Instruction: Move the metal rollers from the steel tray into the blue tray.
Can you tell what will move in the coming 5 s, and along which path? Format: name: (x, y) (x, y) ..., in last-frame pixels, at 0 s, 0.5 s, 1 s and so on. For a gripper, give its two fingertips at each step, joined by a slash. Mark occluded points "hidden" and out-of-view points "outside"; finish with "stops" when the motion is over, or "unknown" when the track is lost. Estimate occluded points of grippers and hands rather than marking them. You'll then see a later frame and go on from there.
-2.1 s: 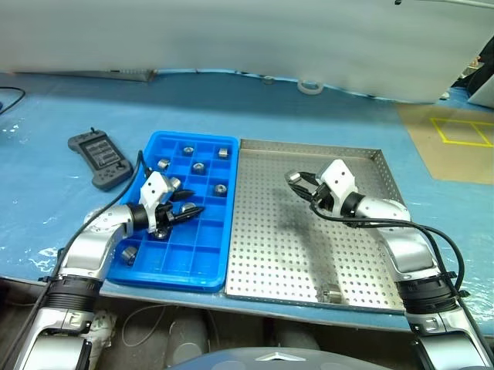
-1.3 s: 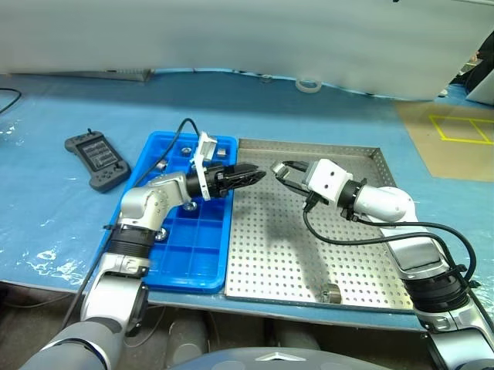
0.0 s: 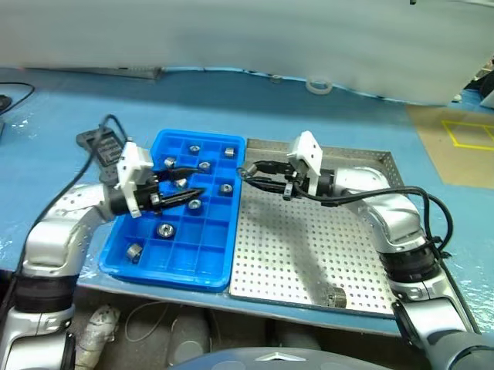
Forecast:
metal roller: (194, 204) (201, 203) (205, 202) (208, 201) hidden hidden hidden hidden hidden (178, 214) hidden
metal roller: (248, 170) (233, 194) (230, 214) (228, 233) (206, 238) hidden hidden (201, 241) (201, 242) hidden hidden
metal roller: (337, 298) (339, 301) (341, 303) (343, 305) (324, 290) (320, 286) (320, 286) (321, 287) (320, 286) stops
left gripper: (198, 170)/(206, 190) (191, 176)/(201, 195) (197, 183)/(207, 201) (203, 189)/(213, 207) (263, 203)/(265, 224) (274, 226)/(276, 251) (278, 226)/(282, 252) (283, 221)/(290, 246) (291, 216)/(301, 239) (278, 222)/(285, 245) (278, 219)/(286, 241)
right gripper: (252, 164)/(244, 179) (247, 179)/(240, 198) (255, 188)/(249, 211) (262, 197)/(257, 224) (325, 245)/(314, 271) (328, 260)/(315, 286) (330, 272)/(316, 297) (332, 268)/(317, 285) (330, 275)/(315, 291) (318, 274)/(306, 288) (318, 279)/(313, 287)

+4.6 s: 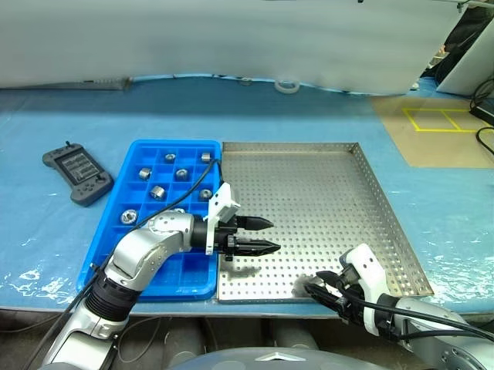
metal roller: (178, 214) hidden hidden hidden hidden (181, 214) (181, 214) (181, 214) hidden (192, 209) (210, 203)
metal roller: hidden hidden (202, 242) (206, 243) (207, 242) hidden hidden hidden (205, 242) (214, 238) (228, 234)
metal roller: (317, 288) (316, 288) (318, 290) (318, 285) (322, 290) (316, 290) (318, 288) (319, 288) (309, 210) (266, 182) (225, 214)
left gripper: (274, 224)/(281, 247) (279, 217)/(287, 240) (304, 200)/(316, 222) (296, 211)/(307, 231) (289, 213)/(300, 232) (271, 225)/(280, 246) (280, 239)/(289, 262) (277, 237)/(286, 259) (250, 187)/(259, 203) (201, 166)/(210, 183) (172, 187)/(184, 202)
right gripper: (316, 274)/(304, 286) (319, 280)/(315, 287) (333, 250)/(320, 261) (324, 276)/(314, 291) (327, 276)/(316, 289) (319, 275)/(308, 289) (319, 278)/(312, 290) (320, 278)/(313, 291) (311, 203)/(303, 211) (269, 175)/(261, 183) (228, 206)/(219, 218)

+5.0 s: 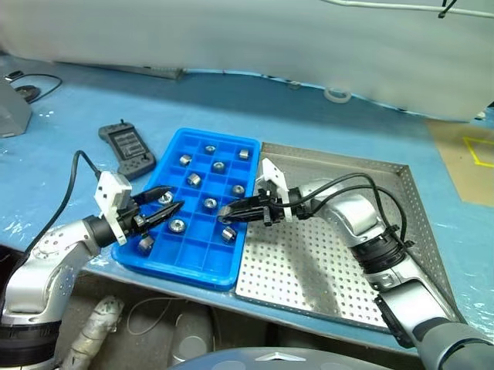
metal roller: (228, 234) (234, 234) hidden (232, 232) (217, 236) (212, 237) stops
metal roller: (225, 214) (193, 228) (197, 247) (198, 254) (184, 262) (180, 264) hidden hidden hidden hidden hidden
left gripper: (172, 187)/(184, 202) (149, 197)/(164, 211) (157, 186)/(172, 200) (182, 168)/(195, 181) (238, 140)/(250, 153) (263, 141)/(276, 152) (270, 140)/(282, 152) (275, 139)/(288, 151) (272, 139)/(283, 151) (271, 143)/(284, 155) (274, 141)/(286, 154)
right gripper: (228, 206)/(219, 218) (194, 219)/(188, 230) (197, 223)/(196, 236) (228, 182)/(224, 197) (318, 151)/(304, 153) (342, 159)/(328, 158) (342, 162)/(329, 161) (342, 166)/(330, 166) (338, 163)/(325, 162) (336, 164)/(323, 164) (333, 162)/(320, 162)

